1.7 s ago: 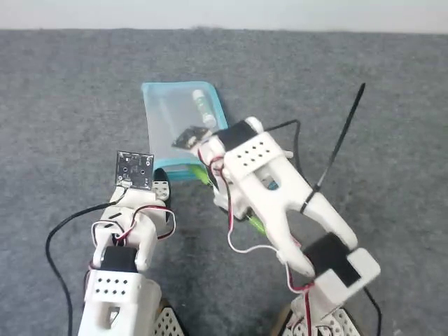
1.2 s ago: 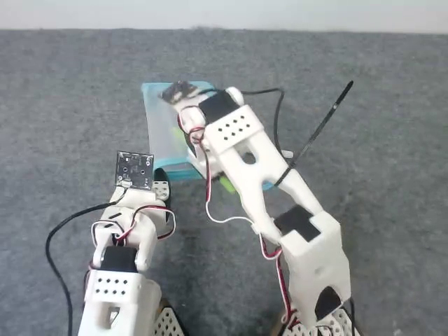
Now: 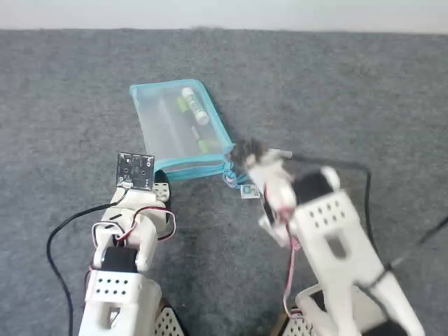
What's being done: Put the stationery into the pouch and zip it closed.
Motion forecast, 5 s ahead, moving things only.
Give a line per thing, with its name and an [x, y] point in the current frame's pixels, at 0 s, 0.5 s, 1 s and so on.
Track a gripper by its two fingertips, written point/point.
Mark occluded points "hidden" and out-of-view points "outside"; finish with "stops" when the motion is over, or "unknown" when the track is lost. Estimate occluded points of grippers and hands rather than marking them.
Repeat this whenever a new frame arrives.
translucent blue zip pouch: [182, 130] [182, 130] [182, 130] [182, 130] [182, 130] [182, 130] [182, 130] [181, 130] [180, 132] [177, 136] [155, 135]
white and green glue stick: [195, 106] [195, 106] [195, 106] [195, 106] [195, 106] [195, 106] [195, 106] [194, 106] hidden [199, 114] [178, 113]
green pen: [193, 125] [193, 125] [193, 125] [193, 125] [193, 125] [193, 125] [193, 125] hidden hidden [193, 129] [170, 127]
short pink highlighter: [283, 235] [283, 236] [282, 237] [281, 237] [255, 191] [219, 200] hidden hidden [193, 146] [193, 146] [172, 140]
cream and lavender marker: [255, 150] [255, 150] [255, 150] [255, 150] [255, 150] [255, 150] [255, 150] [255, 150] hidden [249, 148] [246, 148]
left gripper: [154, 171]/[160, 169] [154, 171]/[160, 169] [154, 171]/[160, 169] [154, 171]/[160, 169] [154, 171]/[160, 169] [154, 171]/[160, 169] [154, 171]/[160, 169] [154, 171]/[160, 169] [148, 171]/[153, 169] [132, 170]/[138, 169] [110, 171]/[116, 169]
right gripper: [273, 219]/[290, 209] [276, 227]/[290, 218] [279, 235]/[290, 227] [281, 243]/[290, 236] [257, 200]/[266, 192] [215, 198]/[223, 190] [192, 167]/[201, 159] [194, 159]/[207, 149] [225, 160]/[241, 148] [275, 164]/[296, 155] [269, 166]/[287, 153]

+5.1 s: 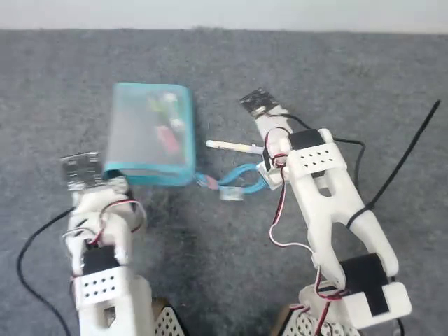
translucent blue zip pouch: [150, 135] [139, 131] [127, 127] [156, 127] [181, 128] [189, 130] [199, 134] [190, 137] [178, 137] [101, 141] [59, 150]
white and green glue stick: [174, 113] [154, 109] [134, 104] [163, 103] [191, 102] [196, 103] hidden [207, 112] [197, 113] [114, 115] hidden
green pen: [165, 126] [144, 121] [122, 115] [152, 112] [181, 112] [190, 114] [198, 117] [194, 119] [183, 120] hidden hidden
short pink highlighter: [168, 139] [145, 130] [123, 121] [149, 117] [175, 116] [186, 116] [196, 119] [189, 120] [173, 118] [96, 132] [55, 138]
cream and lavender marker: [245, 148] [254, 151] [263, 153] [265, 172] [255, 188] [235, 180] [229, 169] [205, 169] [181, 163] [107, 147] hidden
light blue pen: [173, 132] [173, 132] [173, 132] hidden hidden hidden [171, 142] [171, 142] hidden [171, 142] [171, 142]
left gripper: [106, 171]/[111, 169] [108, 169]/[114, 167] [110, 167]/[116, 165] [138, 168]/[143, 167] [160, 169]/[165, 168] [168, 171]/[174, 171] [178, 176]/[184, 177] [153, 175]/[158, 174] [135, 172]/[140, 171] [61, 175]/[67, 172] [25, 184]/[30, 181]
right gripper: [267, 167]/[286, 153] [267, 164]/[280, 154] [267, 162]/[274, 156] [272, 183]/[278, 179] [264, 202]/[271, 197] [240, 189]/[248, 183] [217, 154]/[232, 144] [234, 159]/[251, 150] [248, 194]/[266, 184] [252, 204]/[270, 193] [216, 175]/[236, 169]

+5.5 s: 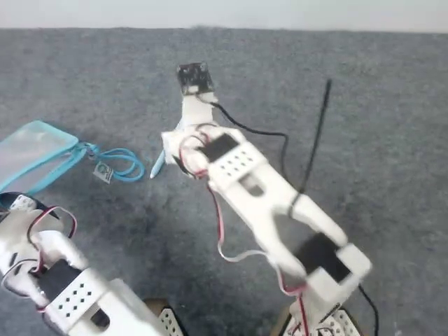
translucent blue zip pouch: [29, 161] [29, 161] [30, 161] [30, 161] [31, 161] [33, 160] [37, 157] [96, 141] [186, 141] [221, 147] [222, 146]
white and green glue stick: hidden hidden hidden hidden hidden hidden hidden [132, 106] [190, 113] [231, 118] [234, 117]
green pen: hidden hidden hidden hidden hidden hidden hidden [130, 120] [185, 125] [222, 128] [223, 127]
short pink highlighter: [27, 140] [27, 140] [27, 140] [28, 140] [28, 139] [29, 139] [32, 138] [72, 126] [153, 117] [192, 114] [195, 111]
cream and lavender marker: hidden hidden hidden hidden hidden hidden hidden [148, 129] [198, 140] [230, 148] [230, 148]
light blue pen: [171, 142] [171, 142] [171, 142] [174, 145] [176, 149] [183, 153] [197, 158] [250, 151] [283, 163] [286, 179] [291, 188]
left gripper: [1, 195]/[7, 192] [1, 195]/[7, 192] [2, 194]/[8, 190] [3, 194]/[9, 191] [4, 194]/[9, 191] [7, 194]/[13, 190] [14, 192]/[20, 188] [87, 181]/[92, 178] [171, 182]/[176, 183] [196, 191]/[201, 193] [197, 195]/[202, 197]
right gripper: [171, 139]/[193, 139] [164, 144]/[183, 146] [162, 144]/[181, 147] [167, 146]/[180, 148] [171, 147]/[180, 150] [179, 150]/[186, 152] [194, 155]/[200, 155] [247, 150]/[253, 149] [281, 168]/[288, 166] [285, 188]/[292, 186] [290, 197]/[297, 195]

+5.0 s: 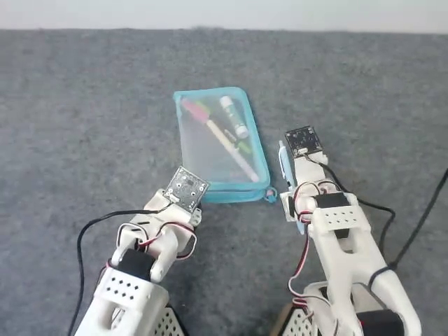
light blue pen: [291, 188] [291, 188] [291, 188] [297, 188] [303, 190] [305, 195] stops
right gripper: [290, 197]/[297, 195] [290, 197]/[297, 195] [290, 197]/[297, 195] [295, 197]/[303, 195] [300, 197]/[310, 195] [290, 198]/[309, 190] [238, 196]/[258, 168] [225, 195]/[246, 167] [230, 188]/[252, 167] [234, 181]/[255, 168] [231, 186]/[248, 172]

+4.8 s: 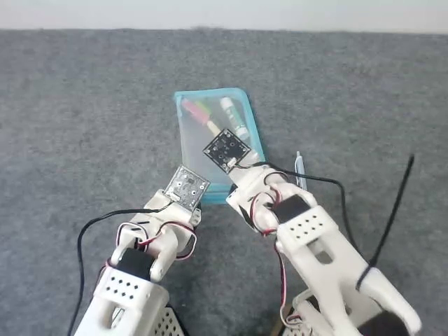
translucent blue zip pouch: [222, 146] [221, 147] [221, 147] [221, 148] [217, 149] [217, 149] [214, 147] [227, 150] [237, 158] stops
white and green glue stick: [234, 118] [234, 118] [234, 118] [234, 120] [232, 122] [232, 122] [230, 120] [241, 123] [265, 141] stops
green pen: [223, 128] [223, 128] [223, 128] [223, 130] [221, 132] [221, 132] [218, 130] [228, 133] [249, 144] stops
short pink highlighter: [195, 111] [195, 111] [195, 111] [195, 113] [194, 112] [194, 112] [191, 111] [203, 114] [234, 118] [239, 117] [239, 116]
cream and lavender marker: [230, 149] [230, 149] [230, 149] [229, 150] [225, 152] [225, 152] [222, 150] [234, 153] [246, 163] stops
left gripper: [197, 195]/[202, 197] [197, 195]/[202, 197] [197, 195]/[202, 197] [195, 195]/[199, 197] [186, 193]/[190, 195] [184, 193]/[189, 195] [184, 191]/[189, 193] [183, 189]/[201, 193] [169, 183]/[190, 190] [166, 181]/[192, 185] [168, 181]/[184, 184]
right gripper: [232, 186]/[250, 171] [230, 187]/[244, 174] [232, 187]/[244, 176] [227, 190]/[239, 179] [224, 200]/[235, 188] [214, 194]/[225, 183] [211, 187]/[219, 181] [232, 186]/[237, 181] [223, 200]/[228, 195] [220, 206]/[225, 201] [222, 205]/[228, 200]

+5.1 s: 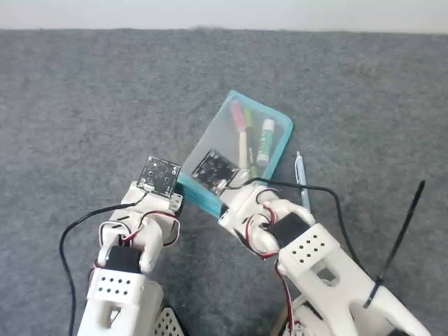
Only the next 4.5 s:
translucent blue zip pouch: [236, 157] [239, 157] [239, 155] [241, 151] [246, 145] [252, 141] [253, 139] [256, 133] [259, 140] [258, 154]
white and green glue stick: [265, 142] [267, 141] [268, 141] [270, 137] [274, 129] [279, 121] [280, 120] [281, 116] [284, 122] [283, 138]
green pen: [251, 143] [253, 144] [254, 144] [256, 140] [260, 133] [266, 125] [267, 124] [270, 120] [272, 125] [270, 140]
short pink highlighter: [239, 116] [239, 115] [240, 115] [242, 111] [245, 105] [249, 99] [249, 98] [251, 94] [253, 101] [252, 116]
cream and lavender marker: [244, 164] [246, 163] [247, 163] [249, 159] [255, 153] [262, 147] [263, 145] [266, 141] [270, 147] [269, 161]
left gripper: [168, 181]/[182, 183] [182, 188]/[187, 189] [185, 188]/[189, 189] [185, 187]/[190, 189] [169, 182]/[181, 183] [143, 174]/[165, 174] [147, 174]/[170, 175] [148, 175]/[170, 176] [148, 175]/[174, 177] [176, 183]/[209, 192]
right gripper: [223, 204]/[228, 200] [222, 204]/[227, 199] [217, 204]/[223, 199] [217, 197]/[224, 193] [225, 192]/[231, 188] [234, 191]/[241, 187] [236, 191]/[242, 186] [240, 184]/[246, 179] [247, 181]/[253, 176] [246, 188]/[253, 183]

